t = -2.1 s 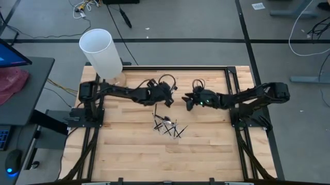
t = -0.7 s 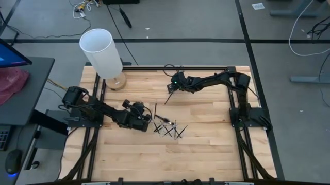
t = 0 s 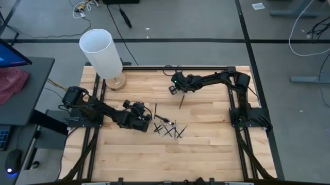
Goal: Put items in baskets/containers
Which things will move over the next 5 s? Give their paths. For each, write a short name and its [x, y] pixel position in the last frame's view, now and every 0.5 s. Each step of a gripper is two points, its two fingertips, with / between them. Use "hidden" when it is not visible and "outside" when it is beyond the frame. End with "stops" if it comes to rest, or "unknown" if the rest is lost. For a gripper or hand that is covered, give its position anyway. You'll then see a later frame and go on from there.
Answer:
thin makeup brush with pale tip: hidden [180, 80] [180, 83] [180, 87] [177, 91] [176, 95] [175, 95] [176, 94] [180, 93] [180, 97] [178, 104]
robot's left gripper: [143, 102]/[144, 103] [143, 102]/[144, 103] [143, 102]/[144, 103] [143, 101]/[144, 101] [145, 102]/[145, 102] [147, 102]/[148, 102] [148, 102]/[148, 102] [148, 103]/[149, 104] [152, 101]/[153, 102] [154, 93]/[155, 94] [169, 96]/[171, 104]
robot's right gripper: [179, 85]/[180, 85] [179, 88]/[179, 88] [178, 92]/[179, 91] [176, 94]/[177, 92] [173, 99]/[175, 94] [173, 99]/[173, 95] [171, 99]/[171, 99] [171, 98]/[171, 97] [175, 90]/[175, 90] [174, 97]/[174, 96] [173, 106]/[173, 105]

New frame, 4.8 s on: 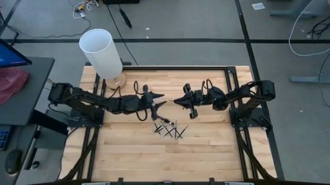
thin makeup brush with pale tip: [179, 102] [177, 106] [177, 105] [177, 105] [168, 107] [158, 117] [155, 123] [155, 125] stops
robot's left gripper: [164, 96]/[166, 101] [172, 101]/[173, 109] [171, 103]/[172, 111] [172, 105]/[172, 106] [169, 106]/[169, 107] [155, 116]/[155, 116] [156, 120]/[156, 120] [157, 123]/[157, 124] [157, 119]/[158, 122] [154, 112]/[154, 116] [140, 92]/[143, 94]
robot's right gripper: [175, 102]/[175, 101] [173, 107]/[173, 106] [173, 105]/[173, 105] [173, 105]/[173, 105] [173, 106]/[172, 103] [177, 104]/[176, 98] [177, 103]/[176, 97] [177, 103]/[176, 97] [177, 103]/[176, 97] [176, 102]/[176, 96] [178, 99]/[181, 95]

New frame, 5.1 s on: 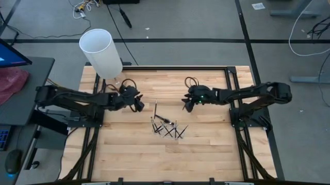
makeup brush with dark rounded head: [187, 101] [187, 101] [187, 101] hidden hidden [184, 102] [184, 100] [179, 98] [177, 101] [177, 107] [177, 115]
robot's left gripper: [140, 92]/[142, 95] [140, 94]/[143, 96] [141, 96]/[143, 98] [142, 95]/[145, 97] [142, 95]/[145, 97] [143, 94]/[145, 97] [143, 96]/[145, 98] [149, 99]/[150, 103] [165, 103]/[166, 108] [184, 106]/[185, 114] [186, 111]/[186, 114]
robot's right gripper: [181, 100]/[184, 96] [187, 95]/[194, 93] [186, 98]/[191, 96] [183, 101]/[185, 98] [179, 101]/[183, 96] [181, 100]/[182, 98] [180, 100]/[180, 100] [172, 94]/[172, 94] [176, 101]/[176, 101] [178, 109]/[178, 109] [178, 109]/[178, 109]

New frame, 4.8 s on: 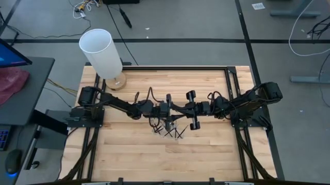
makeup brush with dark rounded head: [178, 110] [175, 123] [173, 128] stops
robot's left gripper: [186, 110]/[186, 115] [185, 113]/[185, 114] [181, 111]/[181, 111] [157, 102]/[157, 103] [154, 100]/[154, 100] [154, 100]/[154, 101] [154, 100]/[154, 101] [150, 97]/[151, 97] [153, 99]/[157, 102] [154, 103]/[156, 105] [152, 105]/[153, 106]
robot's right gripper: [178, 110]/[178, 109] [178, 109]/[178, 109] [177, 108]/[177, 108] [190, 112]/[190, 112] [183, 120]/[183, 120] [179, 123]/[179, 122] [183, 99]/[183, 99] [189, 99]/[189, 99] stops

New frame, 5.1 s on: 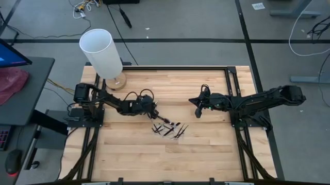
slim black makeup brush: [153, 110] [152, 109] [152, 107] [152, 101] [152, 97] [153, 100] [157, 104] [161, 105] [166, 103] [173, 110] [183, 128]
robot's left gripper: [152, 105]/[154, 107] [151, 104]/[153, 107] [153, 105]/[153, 106] [155, 101]/[155, 102] [156, 92]/[157, 92] [160, 96]/[160, 97] [164, 101]/[164, 102] [167, 104]/[167, 104] [167, 103]/[167, 104] [166, 100]/[167, 106] [151, 90]/[154, 95]
robot's right gripper: [189, 100]/[189, 100] [188, 100]/[188, 99] [188, 101]/[188, 101] [187, 103]/[187, 103] [186, 102]/[186, 102] [184, 100]/[185, 99] [172, 105]/[172, 101] [168, 103]/[169, 99] [169, 102]/[169, 102] [181, 100]/[181, 100] [187, 120]/[187, 120]

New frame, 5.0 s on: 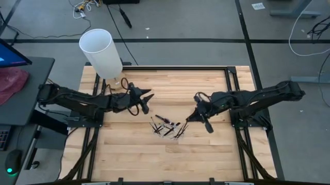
slim black makeup brush: [183, 128] [178, 132] [179, 133] [180, 135] stops
robot's left gripper: [151, 90]/[154, 95] [150, 92]/[153, 96] [150, 93]/[153, 97] [150, 93]/[153, 97] [152, 96]/[154, 100] [146, 101]/[148, 106] [152, 111]/[152, 117] [158, 113]/[157, 119] [161, 115]/[160, 121] [166, 117]/[164, 123] [164, 119]/[163, 121]
robot's right gripper: [187, 120]/[187, 120] [179, 129]/[178, 129] [178, 134]/[178, 134] [179, 133]/[178, 129] [187, 120]/[185, 111] [189, 117]/[188, 110] [188, 116]/[188, 110] [188, 114]/[188, 108] stops

